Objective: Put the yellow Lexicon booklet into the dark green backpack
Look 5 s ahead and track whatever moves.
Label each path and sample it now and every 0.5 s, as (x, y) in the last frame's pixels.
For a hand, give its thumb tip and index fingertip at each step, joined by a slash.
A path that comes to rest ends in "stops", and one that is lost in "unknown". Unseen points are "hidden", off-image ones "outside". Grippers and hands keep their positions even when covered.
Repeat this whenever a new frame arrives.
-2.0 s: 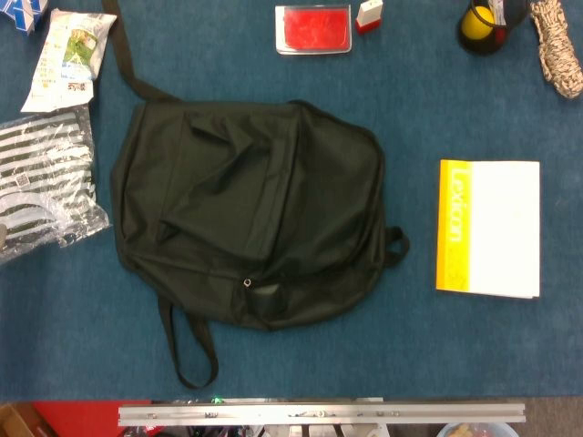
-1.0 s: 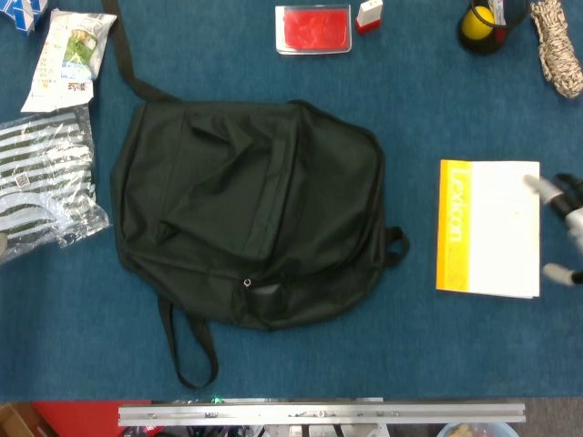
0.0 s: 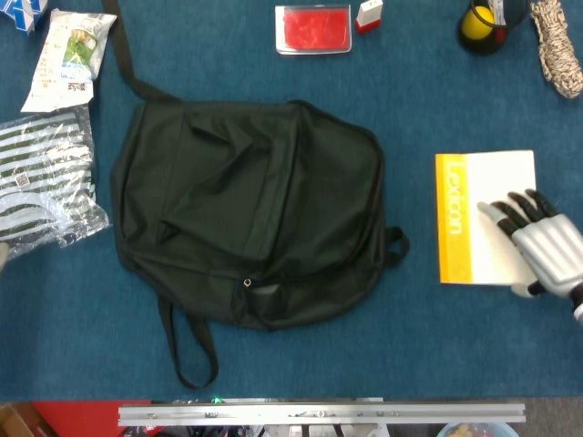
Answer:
yellow and white Lexicon booklet: (487, 218) (487, 189) (487, 189) (487, 189) (482, 191) (469, 199) (469, 199) (469, 199) (469, 199) (472, 190) (471, 174)
right robot hand: (514, 289)/(480, 206) (531, 248)/(509, 161) (556, 236)/(551, 141) (559, 205)/(560, 115) (493, 189)/(484, 106) (447, 202)/(423, 121) (459, 230)/(417, 148) (475, 273)/(427, 197) (488, 270)/(444, 195) (505, 253)/(467, 175) (530, 214)/(494, 132)

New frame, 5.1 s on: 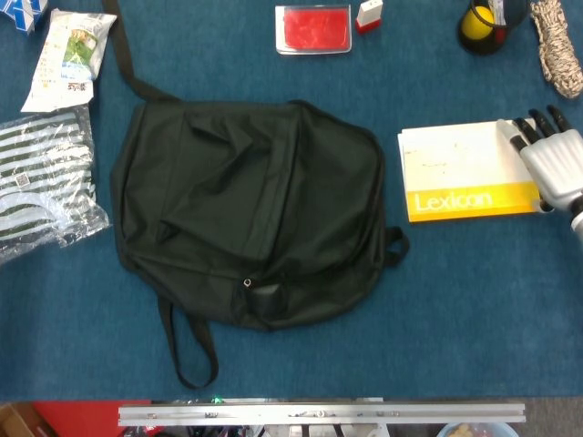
yellow and white Lexicon booklet: (470, 170) (470, 170) (468, 171) (467, 171) (467, 171) (467, 171) (467, 170) (465, 161) (461, 144) (459, 125) (461, 122)
right robot hand: (535, 205)/(499, 123) (509, 239)/(467, 166) (494, 233)/(454, 164) (489, 220)/(452, 156) (491, 220)/(453, 158) (491, 219)/(451, 159) (492, 215)/(454, 158) (490, 204)/(456, 154) (486, 180)/(459, 144) (489, 151)/(475, 128) (489, 141)/(479, 123)

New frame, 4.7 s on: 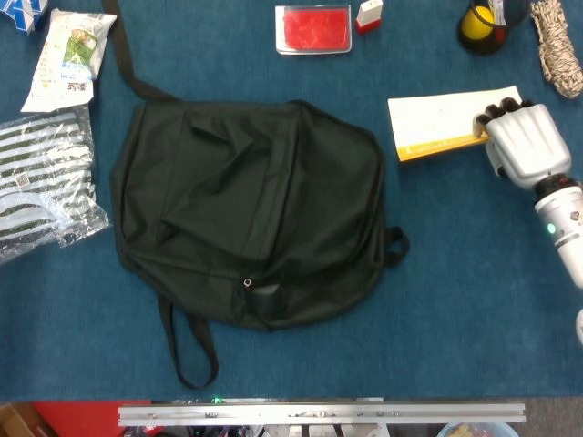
yellow and white Lexicon booklet: (457, 122) (464, 122) (480, 131) (516, 123) (549, 106) (567, 96) (568, 97) (569, 98) (571, 99) (571, 100) (563, 104)
left robot hand: outside outside (16, 239)/(19, 157) (83, 229)/(112, 156) (172, 254)/(224, 201) (246, 264)/(307, 232) (293, 256)/(346, 241) (311, 259)/(358, 249) (326, 267)/(368, 259) (327, 252)/(362, 244) (320, 229)/(336, 222)
right robot hand: (487, 144)/(477, 125) (490, 139)/(481, 121) (517, 127)/(505, 104) (565, 108)/(556, 86) outside outside outside outside outside outside outside

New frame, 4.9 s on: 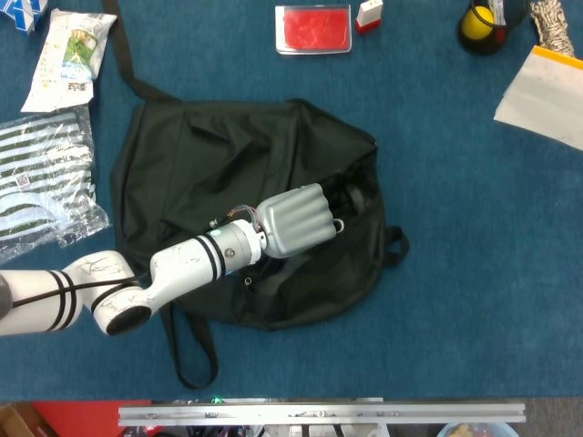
yellow and white Lexicon booklet: (566, 103) (543, 110) (533, 114) (524, 117) (492, 125) (441, 136) (387, 148) (360, 164) (348, 172) (346, 178) (352, 180)
dark green backpack: (249, 212) (249, 211) (249, 211) (249, 210) (250, 205) (250, 201) stops
left robot hand: (323, 232)/(340, 225) (301, 210)/(315, 202) (293, 209)/(306, 201) (294, 207)/(306, 199) (273, 187)/(285, 178) (250, 178)/(261, 169) (242, 179)/(251, 170) (237, 179)/(246, 170) (236, 184)/(245, 176) (235, 187)/(244, 178) (240, 192)/(249, 184)
right robot hand: outside outside outside (574, 102)/(565, 84) (550, 107)/(540, 89) (496, 119)/(488, 102) (440, 137)/(434, 120) (410, 155)/(405, 140) (394, 163)/(390, 150) (390, 168)/(386, 157) (396, 169)/(393, 158)

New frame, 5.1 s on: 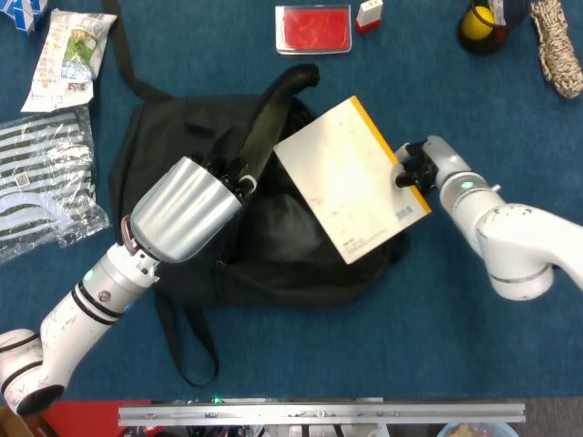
yellow and white Lexicon booklet: (353, 179) (301, 180) (270, 181) (244, 185) (249, 183) (250, 182) hidden hidden hidden hidden hidden
dark green backpack: (249, 198) (249, 198) (249, 197) (249, 197) (249, 199) (248, 204) (248, 210) stops
left robot hand: (242, 194)/(251, 186) (244, 197)/(253, 189) (244, 197)/(253, 189) (240, 196)/(250, 188) (239, 194)/(249, 185) (246, 212)/(291, 175) (259, 225)/(315, 179) (241, 202)/(295, 149) (106, 161)/(125, 83) outside outside
right robot hand: (397, 168)/(394, 157) (345, 169)/(342, 157) (314, 170)/(313, 158) (292, 176)/(291, 162) (305, 176)/(299, 139) (372, 161)/(361, 111) (457, 138)/(448, 81) (502, 131)/(495, 73) (555, 117)/(544, 52) outside outside

